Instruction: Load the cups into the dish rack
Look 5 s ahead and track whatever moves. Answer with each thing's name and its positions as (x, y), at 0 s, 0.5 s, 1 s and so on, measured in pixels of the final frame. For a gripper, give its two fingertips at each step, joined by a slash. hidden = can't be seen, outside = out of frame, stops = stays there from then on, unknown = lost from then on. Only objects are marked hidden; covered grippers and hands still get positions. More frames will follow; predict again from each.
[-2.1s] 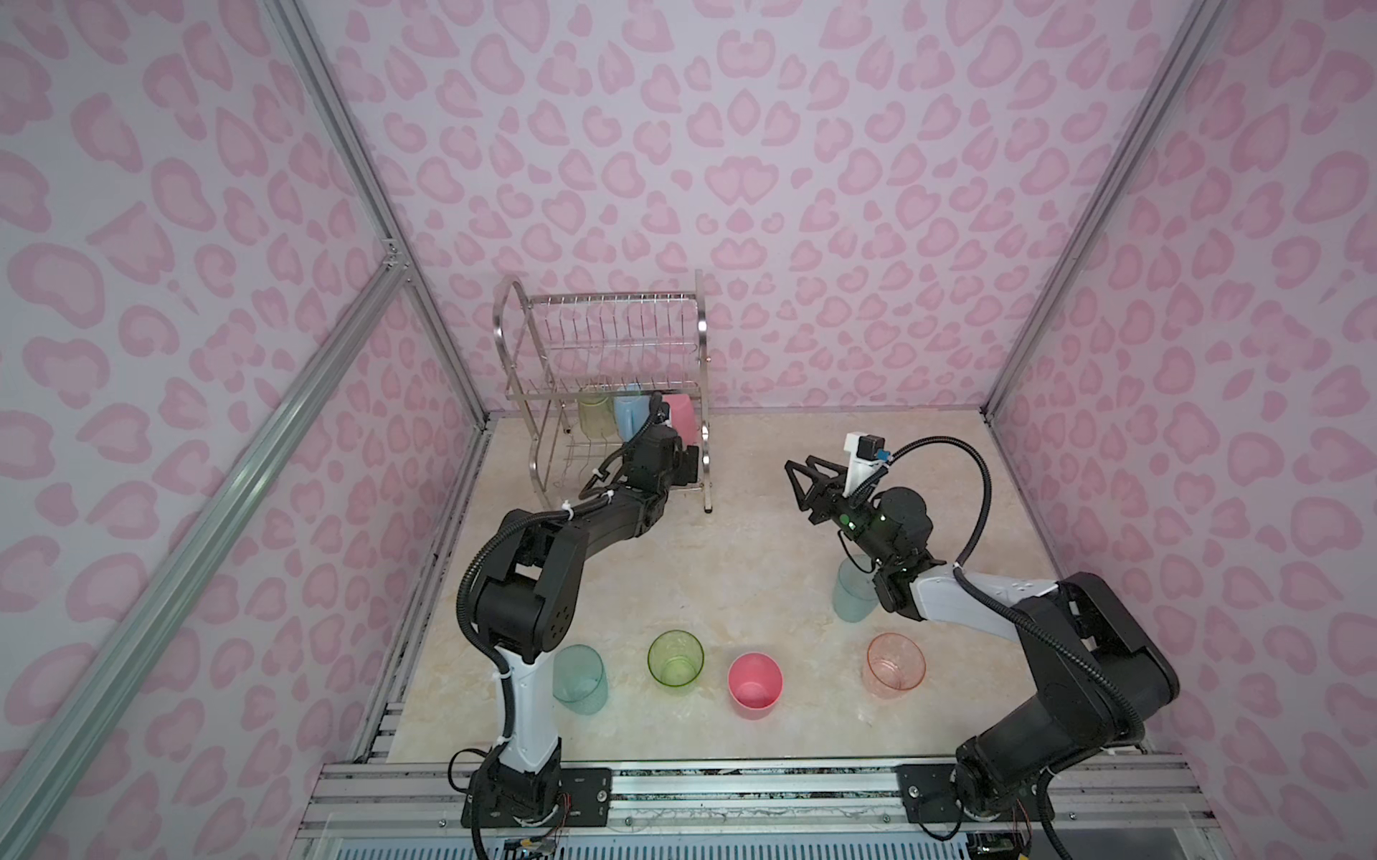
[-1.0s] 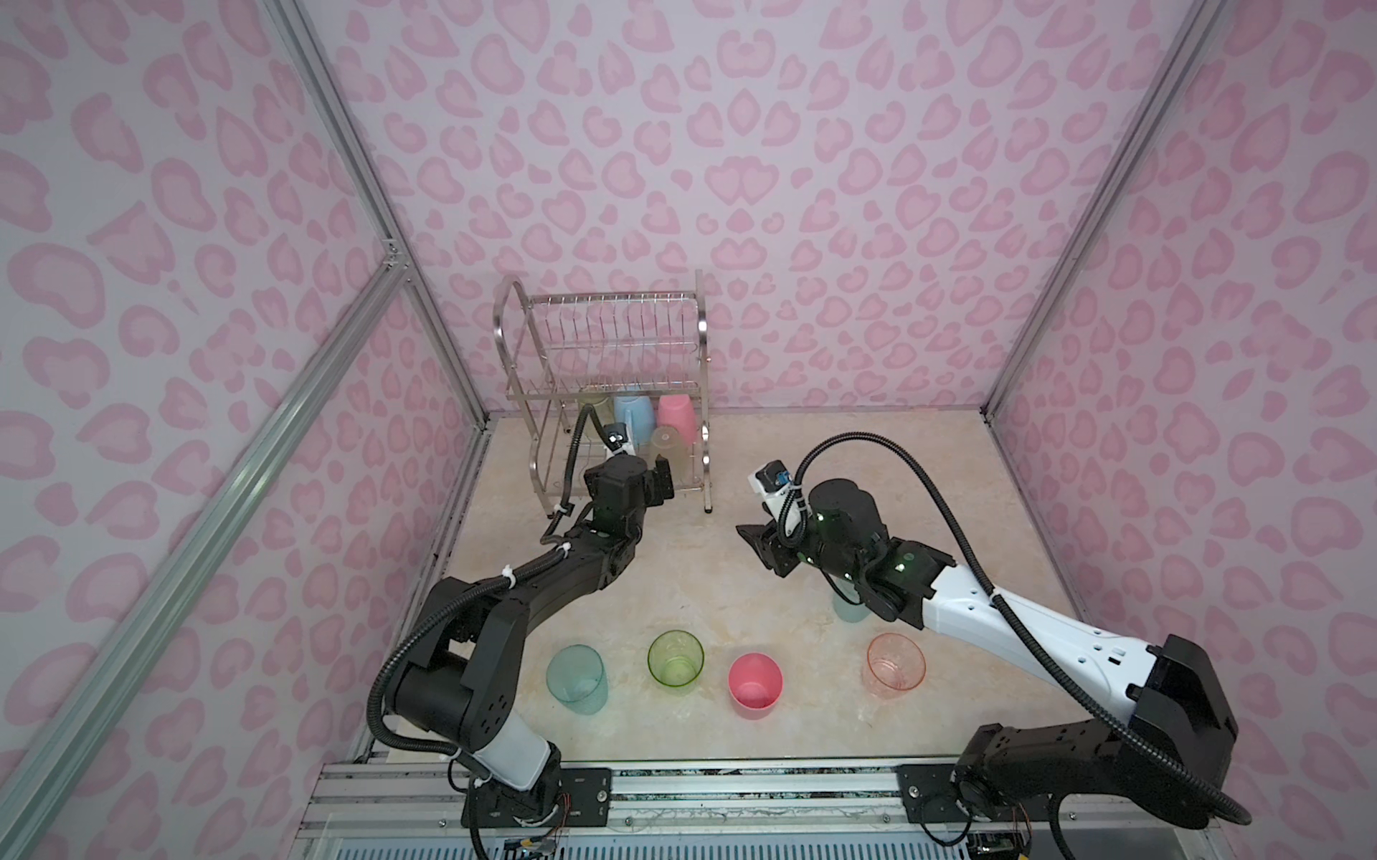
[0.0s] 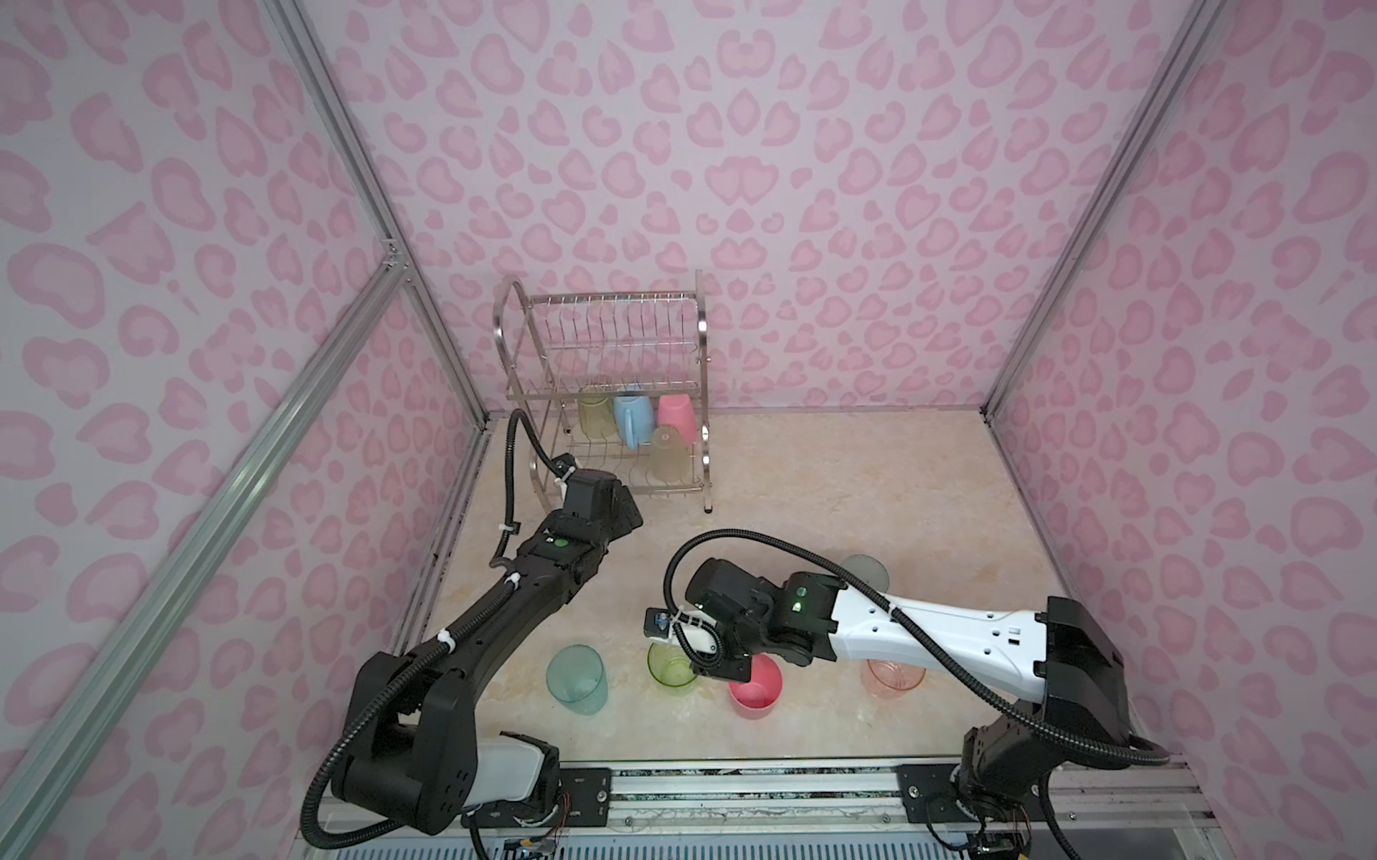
translucent green cup: (676, 660) hidden hidden hidden hidden (682, 633) (680, 626) hidden (682, 615) (717, 565) (731, 500)
robot's left gripper: (577, 520)/(625, 499) (582, 537)/(627, 514) (581, 539)/(626, 516) (579, 539)/(623, 517) (580, 535)/(624, 512) (585, 530)/(627, 506) (588, 533)/(630, 508) (588, 533)/(630, 509) (591, 533)/(631, 508) (609, 528)/(644, 498) (631, 514)/(652, 474)
robot's right gripper: (694, 667)/(697, 633) (685, 691)/(682, 657) (684, 703)/(680, 674) (679, 693)/(678, 689) (682, 683)/(682, 681) (691, 652)/(691, 650) (688, 651)/(688, 648) (691, 661)/(690, 648) (688, 642)/(688, 641) (709, 594)/(709, 593) (732, 520)/(732, 519)

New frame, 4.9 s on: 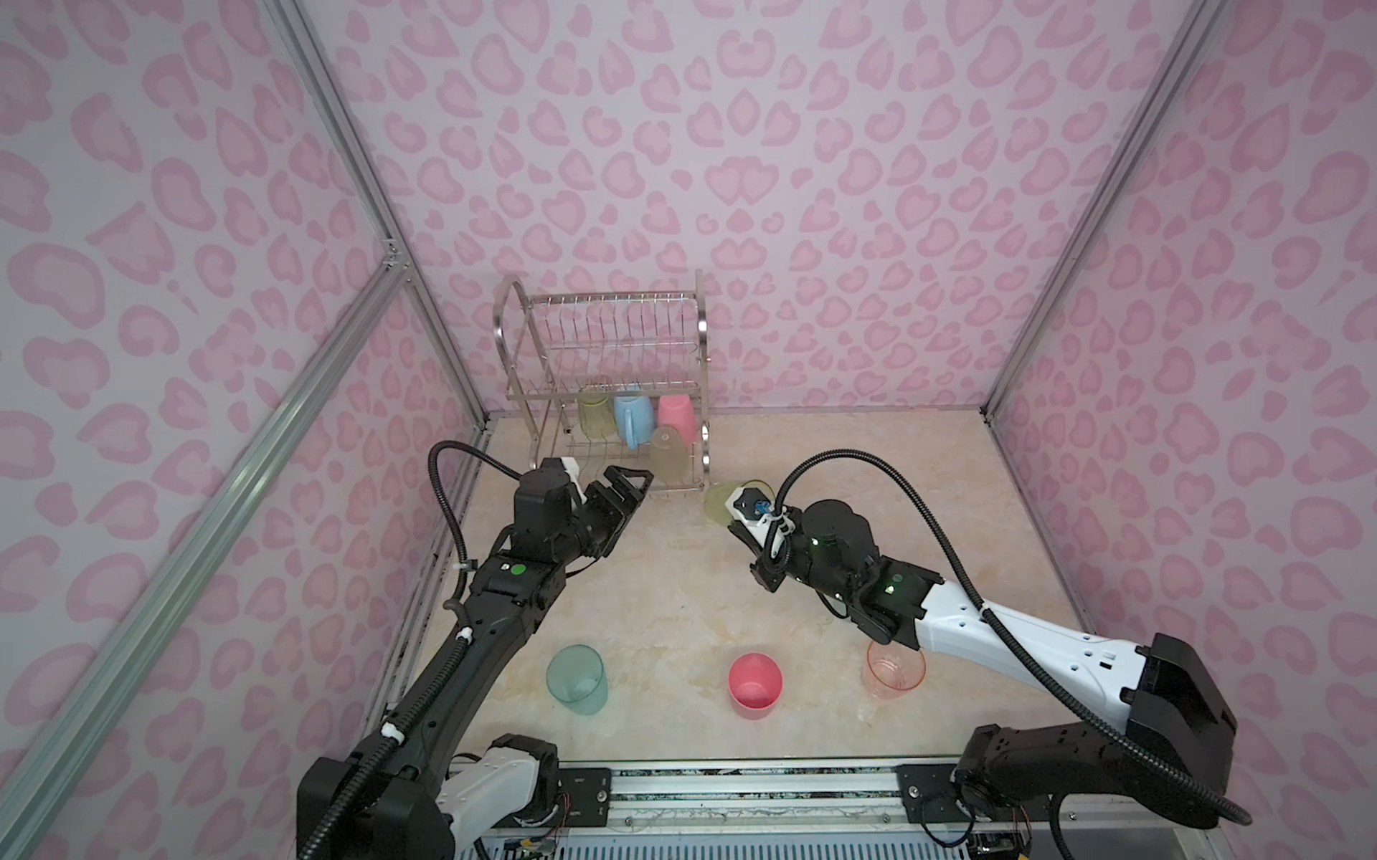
translucent green cup: (731, 505) (725, 467) (697, 467) (694, 468) (691, 469) (688, 469) (675, 467) (633, 462) (626, 461) (626, 458) hidden
robot's left gripper: (627, 514)/(651, 475) (657, 513)/(655, 466) (700, 495)/(691, 446) (707, 495)/(699, 445) (704, 486)/(695, 440) (703, 481)/(696, 440) (691, 475)/(689, 438) (640, 477)/(670, 456) (605, 490)/(648, 480) (600, 470)/(641, 460) (592, 461)/(632, 449)
robot's right gripper: (730, 528)/(731, 527) (724, 489)/(725, 489) (700, 486)/(701, 486) (686, 485)/(687, 485) (683, 488)/(684, 488) (681, 488)/(682, 488) (677, 496)/(691, 482) (711, 494)/(731, 478) (738, 492)/(758, 478) (754, 494)/(774, 481) (757, 490)/(777, 479)

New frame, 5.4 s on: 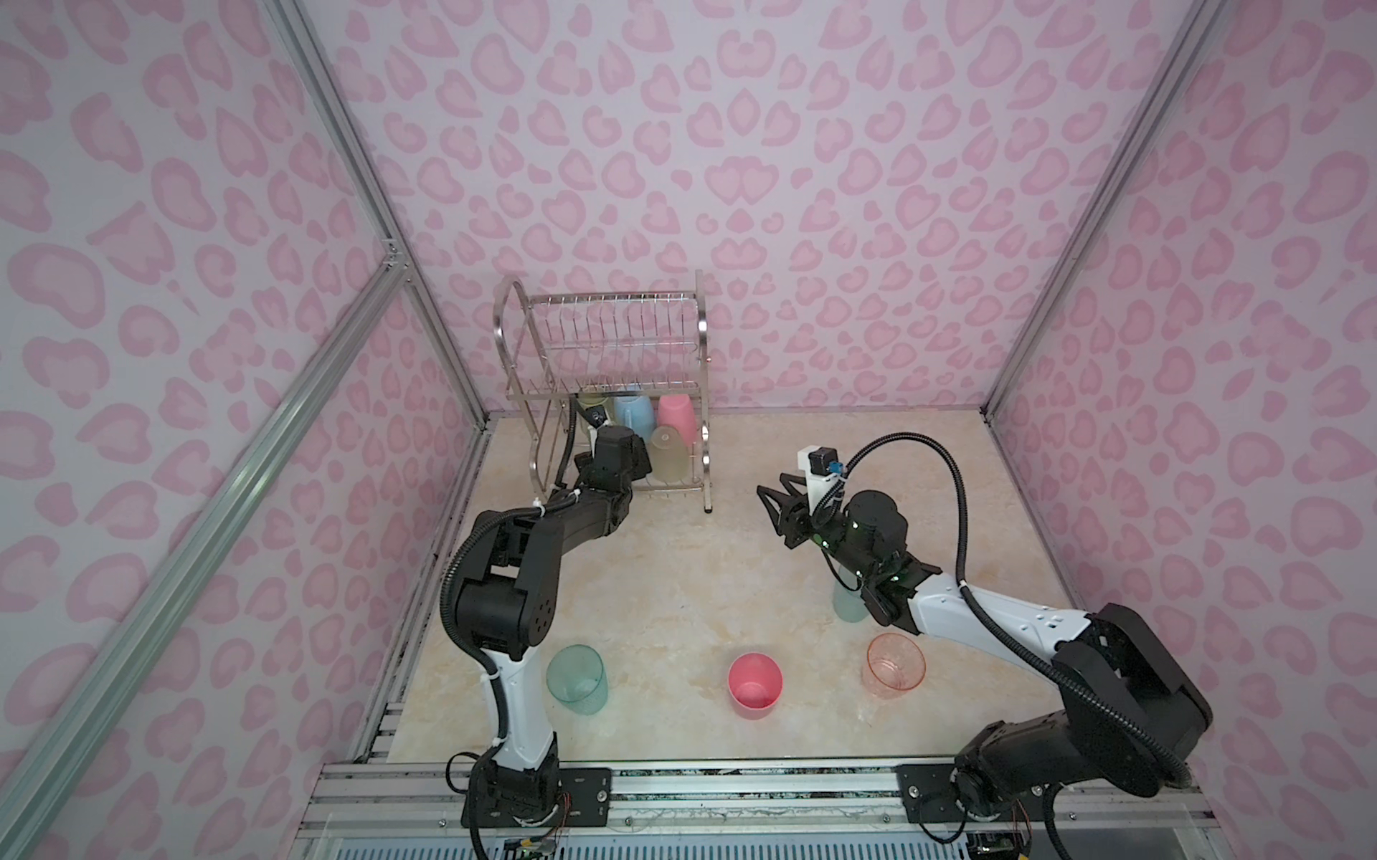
robot's left gripper: (594, 453)/(633, 443) (592, 454)/(632, 446) (595, 458)/(635, 452) (594, 461)/(639, 454) (597, 464)/(643, 457) (601, 468)/(646, 460) (599, 471)/(645, 463) (603, 469)/(648, 460) (595, 482)/(642, 471) (588, 501)/(636, 487) (588, 510)/(634, 494)
robot's right gripper: (760, 488)/(780, 478) (761, 487)/(781, 477) (761, 489)/(781, 479) (761, 491)/(780, 481) (753, 492)/(774, 480) (738, 513)/(759, 496) (725, 550)/(745, 529) (730, 614)/(743, 587) (741, 663)/(746, 637) (747, 703)/(747, 677) (753, 720)/(751, 694)

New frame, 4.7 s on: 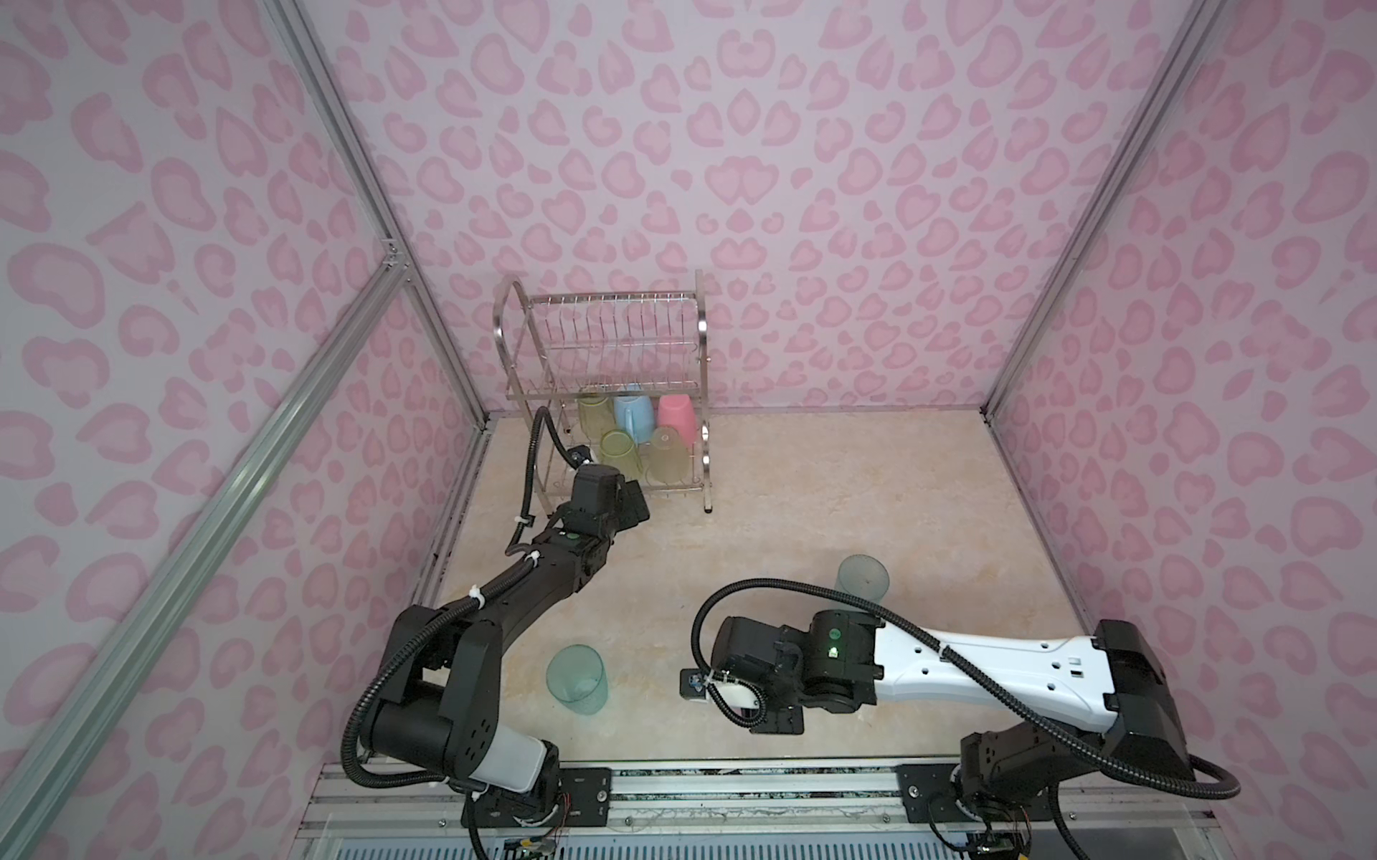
bright pink cup: hidden hidden hidden hidden hidden (681, 497) (667, 492) (656, 491) (613, 495) (566, 496) (567, 481)
robot's left gripper: (587, 505)/(634, 490) (587, 516)/(634, 499) (591, 517)/(637, 499) (598, 529)/(641, 505) (625, 534)/(647, 496) (649, 521)/(651, 477) (671, 502)/(664, 459) (662, 489)/(658, 459) (607, 494)/(625, 471) (552, 513)/(585, 493) (548, 488)/(582, 471)
robot's right gripper: (749, 714)/(748, 687) (754, 722)/(753, 699) (754, 705)/(754, 703) (748, 637)/(748, 636) (712, 549)/(712, 548) (679, 521)/(679, 520) (659, 517)/(660, 516) (654, 513)/(656, 511) (696, 511)/(713, 492) (721, 517)/(738, 499) (740, 511)/(757, 495)

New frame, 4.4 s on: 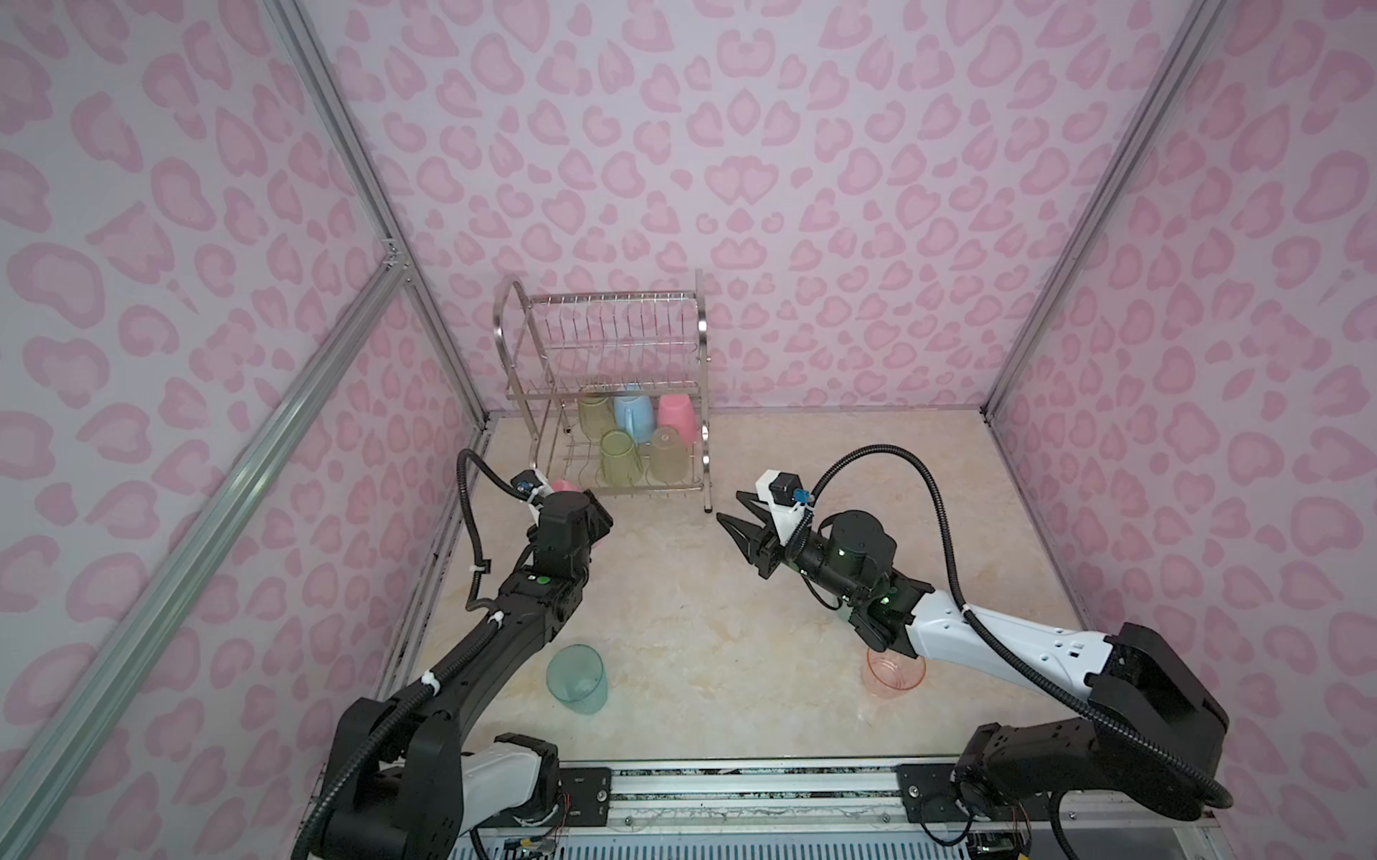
bright pink cup: (566, 499) (567, 484) (568, 469) (567, 462) (565, 458) (564, 456) (564, 456) (566, 456) hidden hidden hidden
robot's left gripper: (557, 515)/(590, 494) (548, 492)/(583, 474) (551, 468)/(585, 453) (556, 460)/(588, 445) (553, 461)/(586, 444) (551, 459)/(587, 439) (549, 466)/(591, 442) (549, 461)/(593, 438) (556, 455)/(598, 435) stops
robot's right gripper: (718, 516)/(735, 497) (737, 514)/(755, 497) (745, 507)/(762, 492) (747, 506)/(764, 491) (747, 507)/(764, 493) (748, 506)/(765, 492) (744, 507)/(761, 492) (738, 507)/(754, 491) stops

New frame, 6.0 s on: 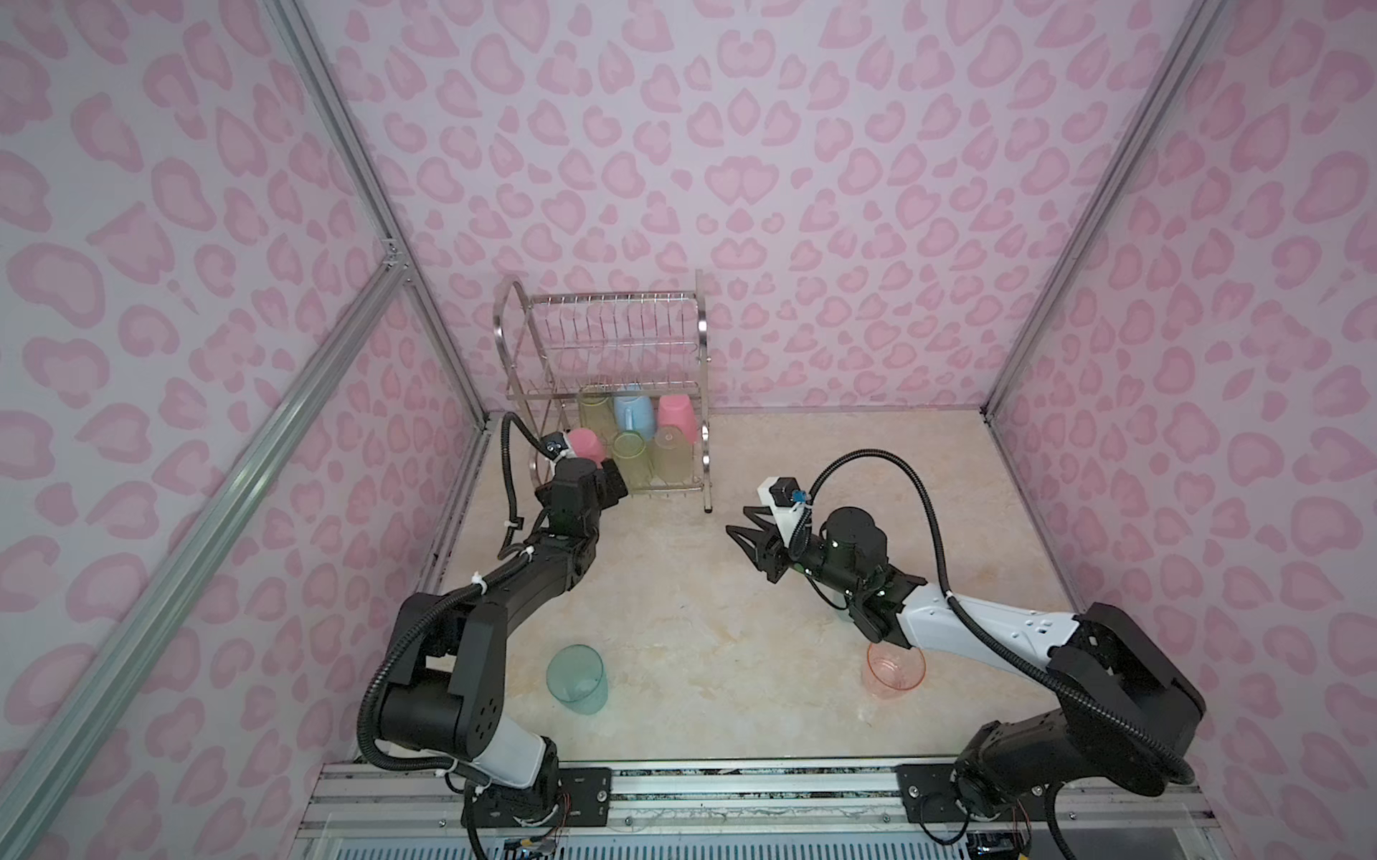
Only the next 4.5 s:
translucent teal cup: (577, 679) (577, 679) (577, 679) (577, 679) (577, 679) (577, 679) (584, 667) (616, 606) (651, 567) (665, 575)
robot's left gripper: (561, 479)/(607, 462) (563, 506)/(607, 484) (565, 555)/(608, 529) (578, 609)/(621, 582) (581, 651)/(613, 632) (592, 666)/(615, 655) (603, 657)/(606, 655) (626, 590)/(629, 588) (656, 537)/(658, 535) (678, 569)/(681, 568)
robot's right gripper: (728, 528)/(743, 512) (727, 531)/(743, 516) (727, 531)/(742, 516) (728, 527)/(744, 513) (729, 530)/(745, 516) (729, 528)/(745, 515) (729, 527)/(746, 513) (728, 505)/(746, 493) (747, 487)/(767, 481) (762, 488)/(783, 485)

